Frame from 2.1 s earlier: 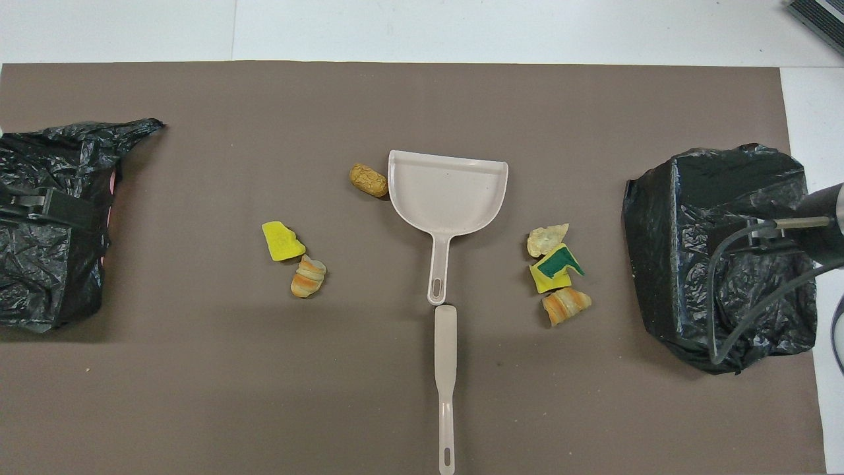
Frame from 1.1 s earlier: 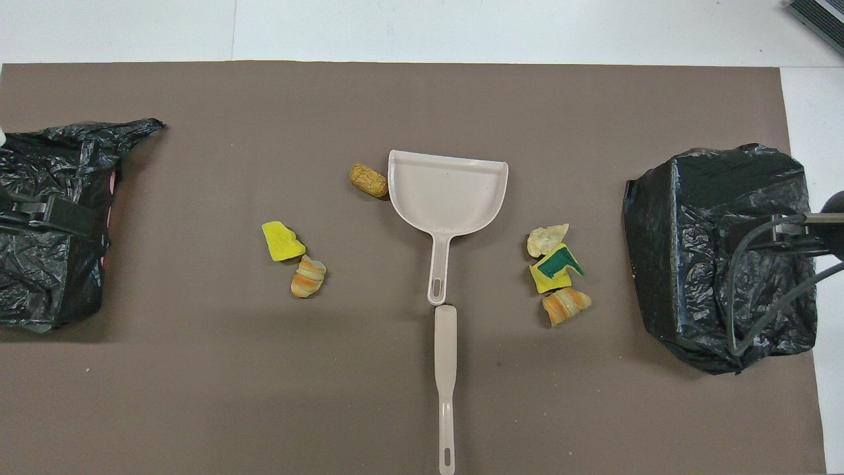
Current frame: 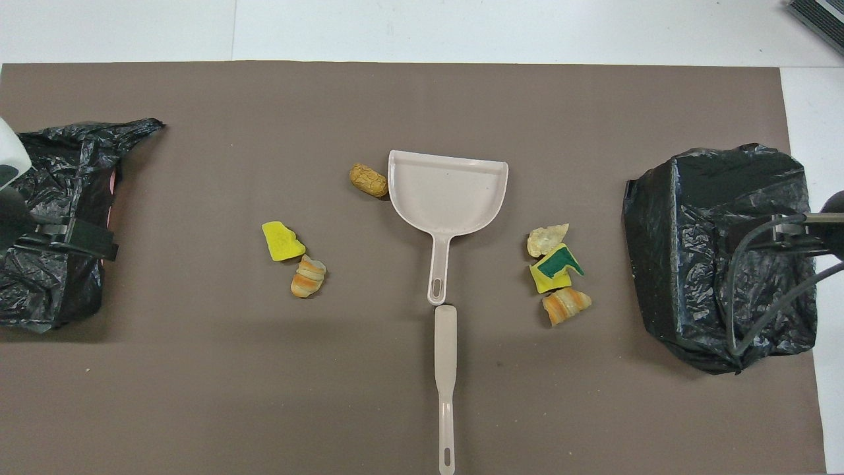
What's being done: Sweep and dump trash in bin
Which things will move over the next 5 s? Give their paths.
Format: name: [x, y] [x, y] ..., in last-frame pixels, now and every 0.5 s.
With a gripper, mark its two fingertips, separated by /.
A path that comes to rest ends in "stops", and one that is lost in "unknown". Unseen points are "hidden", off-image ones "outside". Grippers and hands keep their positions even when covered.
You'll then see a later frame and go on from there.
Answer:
beige hand brush: [446, 387] [446, 387] [446, 387] [446, 387] [446, 387] [446, 387] [446, 387] [441, 385] [432, 382] [404, 361] [299, 279]
robot's left gripper: [107, 251]/[36, 246] [210, 254]/[146, 243] [319, 281]/[258, 274] [415, 332]/[359, 330] [465, 385]/[413, 382] [475, 415]/[425, 414] [461, 413]/[434, 414] [450, 414]/[436, 415] [440, 407]/[426, 409] [389, 372]/[375, 375] [313, 306]/[298, 310]
robot's right gripper: [804, 247]/[730, 244] [804, 247]/[730, 244] [803, 248]/[729, 245] [803, 252]/[729, 249] [802, 253]/[729, 250] [802, 253]/[729, 250] [803, 254]/[729, 251] [803, 254]/[729, 251] [803, 255]/[729, 252] [802, 255]/[728, 252] [692, 227]/[627, 222]

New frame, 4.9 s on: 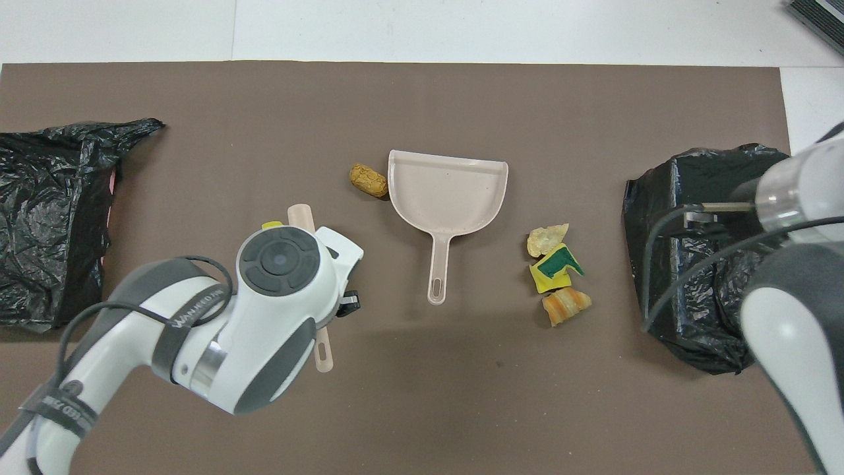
beige dustpan: [446, 206] [446, 206] [446, 206] [446, 206] [446, 206] [456, 196] [479, 176] [492, 183] [472, 205] [442, 225] [434, 228]
beige hand brush: [311, 286] [253, 252] [237, 247] [237, 243] [239, 244] [239, 244] [239, 245] [239, 249] [240, 252] [264, 288] [288, 305]
robot's left gripper: [329, 318]/[315, 322] [269, 283]/[255, 286] [246, 272]/[232, 274] [248, 272]/[234, 273] [249, 275]/[235, 276] [249, 275]/[235, 276] [249, 276]/[235, 277] [249, 280]/[235, 281] [251, 286]/[237, 287] [278, 313]/[265, 317] [305, 330]/[293, 336]
robot's right gripper: [732, 236]/[664, 234] [567, 223]/[511, 215] [475, 251]/[426, 243] [466, 270]/[419, 263] [458, 269]/[415, 262] [448, 266]/[432, 264] [518, 231]/[501, 235] [564, 211]/[556, 227] [534, 211]/[533, 227] [511, 224]/[510, 240] [507, 232]/[504, 247]

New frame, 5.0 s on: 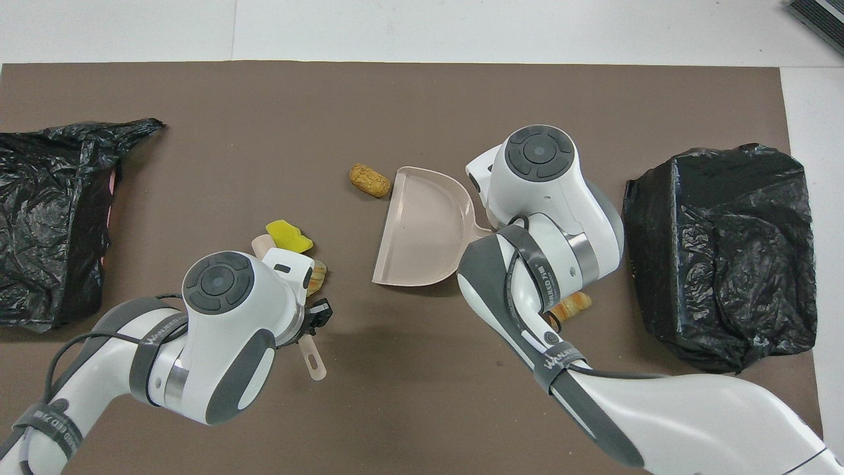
beige hand brush: [290, 306] [328, 294] [379, 288] [401, 289] [355, 249] [330, 236] [329, 236] [355, 248] [372, 251] [365, 248] [358, 255]
brown nugget: [369, 179] [369, 179] [369, 179] [369, 179] hidden [369, 179] [370, 179] [397, 185] [423, 185] [434, 177] [434, 177]
yellow sponge piece: [289, 237] [324, 225] [368, 210] [388, 202] [375, 179] [360, 203] [361, 214] [388, 226] [410, 232] [409, 197] [414, 200]
small striped bread roll: [311, 276] [338, 265] hidden [373, 248] [367, 253] [365, 253] [366, 253] [381, 258] [404, 268] [410, 260] [410, 261]
robot's left gripper: [308, 329]/[296, 335] [349, 310]/[337, 317] [403, 314]/[390, 319] [421, 318]/[407, 320] [357, 273]/[343, 275] [330, 258]/[317, 259] [347, 272]/[334, 272] [389, 301]/[376, 298] [371, 276]/[357, 275] [374, 280]/[360, 280] [374, 291]/[360, 293]

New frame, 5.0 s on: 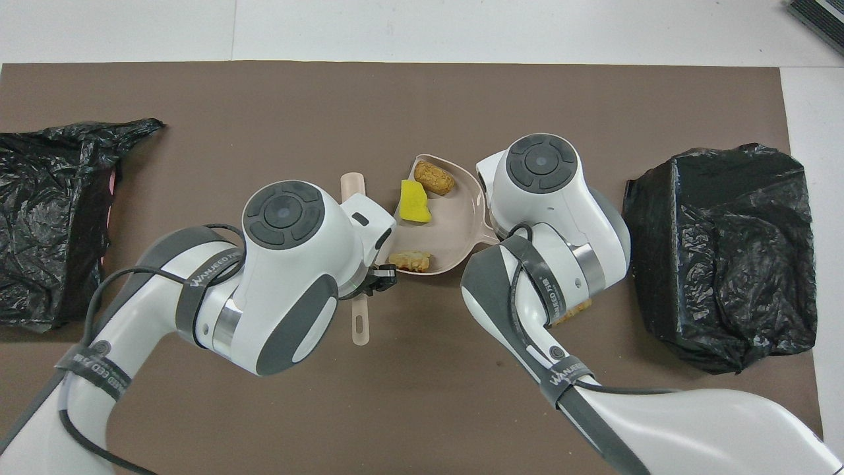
beige dustpan: [440, 219] [489, 192] [625, 163] [764, 190] [795, 239] [793, 247] [793, 252] [794, 239] [792, 237] hidden hidden
beige hand brush: [357, 256] [339, 289] [372, 348] [381, 367] stops
brown nugget: [434, 177] [483, 148] [619, 113] [752, 142] [783, 197] [754, 208] [706, 210] [704, 209] [712, 206] hidden hidden
yellow sponge piece: [414, 201] [459, 171] [592, 139] [731, 173] [770, 231] [757, 243] [752, 250] [758, 241] [753, 250] [736, 248] hidden
small striped bread roll: [410, 261] [450, 232] [578, 206] [723, 239] [762, 288] [756, 299] [765, 304] [700, 293] [694, 292] [694, 292] hidden
robot's left gripper: [370, 289]/[355, 291] [350, 314]/[336, 317] [388, 381]/[375, 384] [396, 391]/[376, 395] [382, 326]/[333, 335] [319, 249]/[265, 257] [218, 217]/[159, 222] [152, 218]/[88, 219] [137, 222]/[69, 221] [136, 222]/[69, 221] [125, 220]/[56, 217]
robot's right gripper: [513, 235]/[507, 251] [552, 213]/[545, 228] [692, 185]/[681, 201] outside outside outside outside outside outside outside outside

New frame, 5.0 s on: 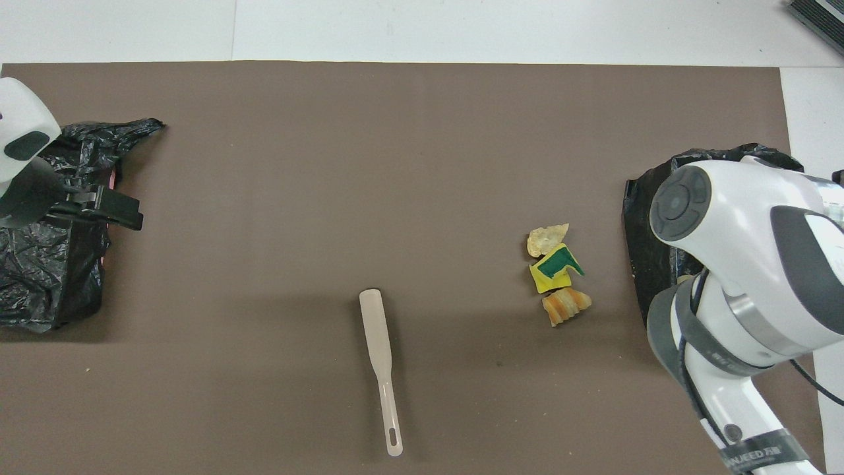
beige dustpan: hidden hidden [763, 243] [652, 191] [611, 172] [442, 175] [397, 185] [389, 186] stops
robot's left gripper: [127, 220]/[58, 217] [122, 221]/[53, 215] [122, 221]/[52, 215] [121, 221]/[51, 215] [121, 221]/[51, 215] [121, 221]/[51, 215] [121, 221]/[51, 215] [121, 221]/[51, 215] [123, 221]/[52, 215] [147, 220]/[80, 211] [237, 211]/[176, 201]
robot's right gripper: outside outside outside [718, 274]/[695, 285] [541, 246]/[520, 248] [441, 239]/[422, 239] [402, 243]/[386, 243] [398, 243]/[379, 242] [415, 239]/[366, 239] [437, 326]/[379, 336] [431, 394]/[377, 410]

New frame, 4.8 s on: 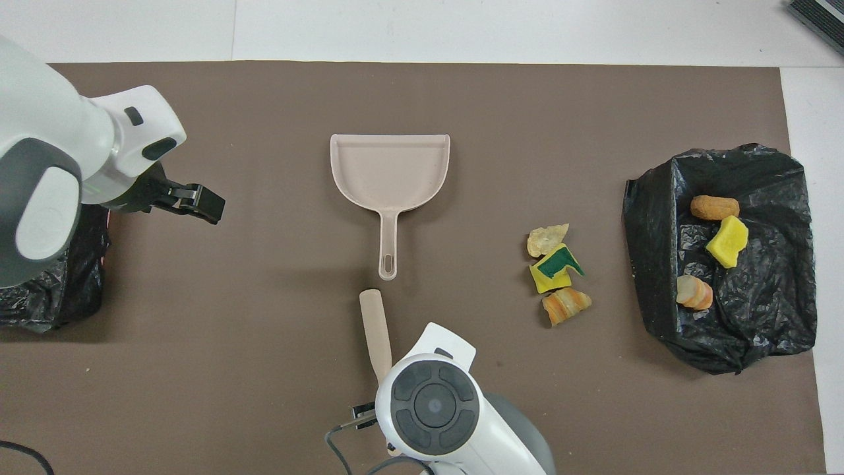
beige dustpan: [389, 186] [389, 186] [389, 186] [389, 186] [389, 186] [389, 183] [389, 180] [388, 179] [390, 171] [391, 164] [389, 211]
beige hand brush: [381, 369] [381, 369] [381, 369] [381, 369] [390, 360] [486, 322] [576, 288] [606, 266] [591, 276] [566, 286] [594, 284]
pale pastry piece: [546, 239] [546, 239] [546, 239] [546, 239] [546, 239] [546, 239] [546, 239] [546, 239] [545, 238] [532, 239] [524, 239]
green and yellow sponge piece: [561, 261] [561, 261] [561, 261] [561, 261] [561, 261] [561, 261] [561, 261] [561, 261] [554, 260] [537, 262] [559, 268]
small yellow sponge scrap: [549, 278] [549, 278] [549, 278] [549, 278] [549, 278] [549, 278] [549, 278] [549, 278] [541, 275] [524, 274] [515, 273]
robot's left gripper: [214, 215]/[152, 205] [285, 214]/[225, 208] [374, 226]/[321, 220] [417, 249]/[369, 244] [414, 249]/[372, 246] [399, 249]/[383, 248] [395, 243]/[378, 243] [402, 240]/[374, 240] [396, 236]/[380, 236] [349, 230]/[335, 221] [315, 256]/[309, 241]
robot's right gripper: [433, 393]/[377, 410] [418, 386]/[367, 401] [409, 396]/[366, 411] [398, 403]/[384, 408] [430, 399]/[415, 403] [513, 366]/[498, 370] [605, 313]/[591, 317] [631, 296]/[616, 298] [596, 313]/[581, 314] [569, 316]/[554, 316] [613, 307]/[598, 307]

